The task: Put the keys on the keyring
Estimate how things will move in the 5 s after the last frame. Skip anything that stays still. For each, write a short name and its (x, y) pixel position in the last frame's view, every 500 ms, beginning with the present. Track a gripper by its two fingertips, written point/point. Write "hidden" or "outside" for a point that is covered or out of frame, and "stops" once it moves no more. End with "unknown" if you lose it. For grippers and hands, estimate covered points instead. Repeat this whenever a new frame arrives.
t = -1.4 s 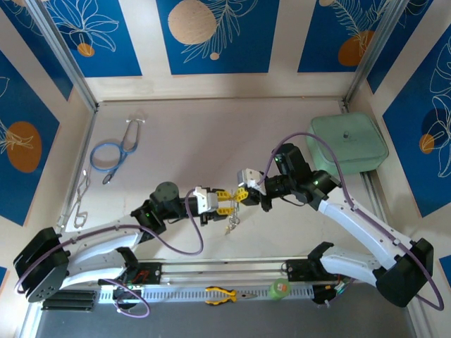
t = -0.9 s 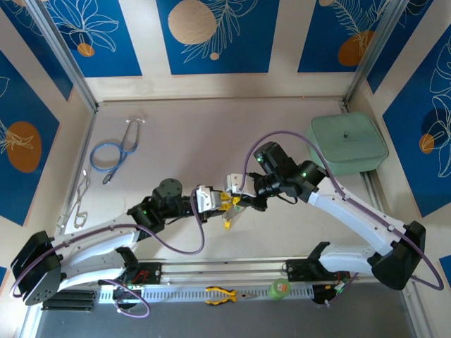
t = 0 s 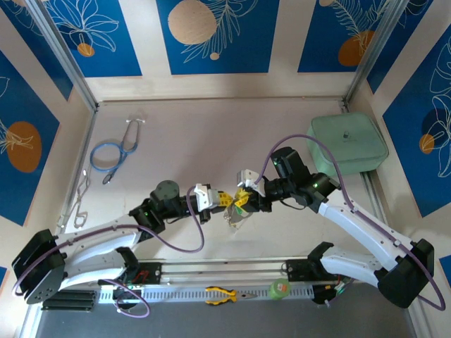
key with yellow tag: (233, 229) (237, 229) (240, 228) (238, 230) (228, 231) (236, 226) (234, 229) (230, 230) (227, 231) (220, 227) (229, 237)
robot's right gripper: (238, 198)/(239, 192) (238, 194)/(238, 194) (240, 197)/(240, 197) (237, 202)/(237, 202) (242, 196)/(243, 188) (244, 203)/(246, 196) (239, 206)/(241, 197) (241, 205)/(243, 195) (241, 206)/(243, 197) (236, 204)/(237, 200) (239, 202)/(239, 202)

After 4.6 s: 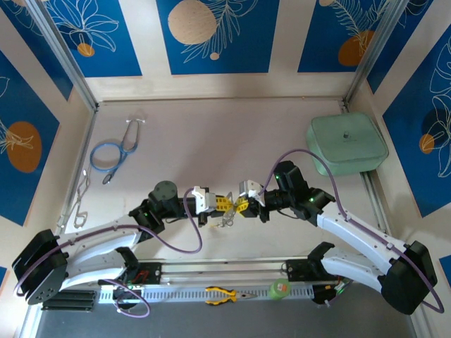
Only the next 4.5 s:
metal keyring plate: (230, 209) (233, 213) (233, 213) (219, 203) (193, 189) (210, 215) (219, 217) stops
key with yellow tag: (218, 226) (231, 239) (235, 241) (230, 215) (197, 199) (188, 203) (195, 206) stops
key with green tag: hidden (239, 204) (239, 201) (225, 187) hidden hidden (248, 218) stops
robot's left gripper: (233, 206)/(233, 206) (232, 204)/(232, 205) (231, 205)/(231, 206) (195, 166)/(211, 181) (160, 155)/(183, 162) (166, 155)/(190, 163) (153, 154)/(180, 160) (136, 159)/(161, 161) stops
robot's right gripper: (236, 203)/(236, 201) (240, 201)/(241, 201) (242, 196)/(242, 196) (227, 184)/(227, 184) (205, 179)/(205, 178) (243, 208)/(243, 208) (269, 184)/(274, 178) (300, 169)/(308, 169) (293, 157)/(301, 157) (298, 154)/(307, 154)

